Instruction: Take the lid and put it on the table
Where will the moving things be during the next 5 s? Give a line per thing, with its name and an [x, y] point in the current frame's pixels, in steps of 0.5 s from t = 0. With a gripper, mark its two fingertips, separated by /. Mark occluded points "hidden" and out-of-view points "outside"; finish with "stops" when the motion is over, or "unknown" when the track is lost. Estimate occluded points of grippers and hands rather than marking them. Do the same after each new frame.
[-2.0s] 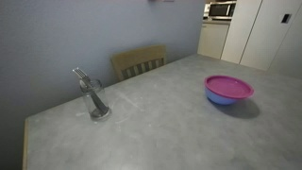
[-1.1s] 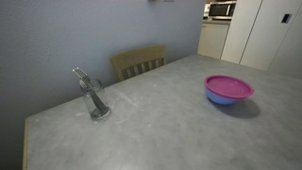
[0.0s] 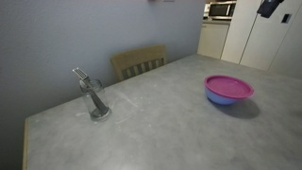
gripper: [264, 15]/[262, 12] [255, 25]/[249, 25] [255, 39]/[247, 40] [255, 40]/[247, 42] [254, 42]/[246, 44] [251, 47]/[244, 52] [244, 54]/[236, 59] [241, 60]/[233, 65] [242, 64]/[234, 70] [240, 67]/[235, 74] [237, 66]/[232, 73]

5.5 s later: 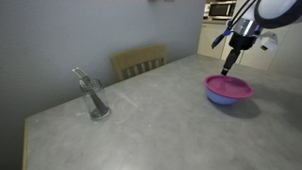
pink plastic lid: [229, 87] [228, 87] [229, 87] [233, 86] [227, 84] [225, 85] [224, 86] [225, 86] [226, 86] [223, 99] [221, 115]
gripper: [228, 66]/[224, 74] [229, 67]/[225, 75] [232, 73]/[228, 80] [230, 77]/[228, 81] [228, 79]/[228, 80] [226, 78]/[225, 79] [225, 77]/[225, 78] [227, 76]/[227, 77] [229, 73]/[228, 74] [229, 75]/[229, 76] [229, 79]/[229, 79]

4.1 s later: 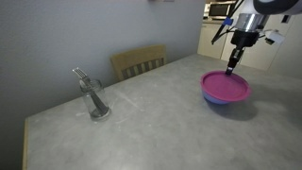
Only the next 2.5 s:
pink plastic lid: [226, 86] [223, 101] [220, 117] [218, 129] stops
gripper: [228, 73]/[228, 74] [229, 76]/[229, 76] [229, 79]/[229, 80] [224, 86]/[224, 87] [212, 89]/[212, 90] [203, 86]/[202, 90]

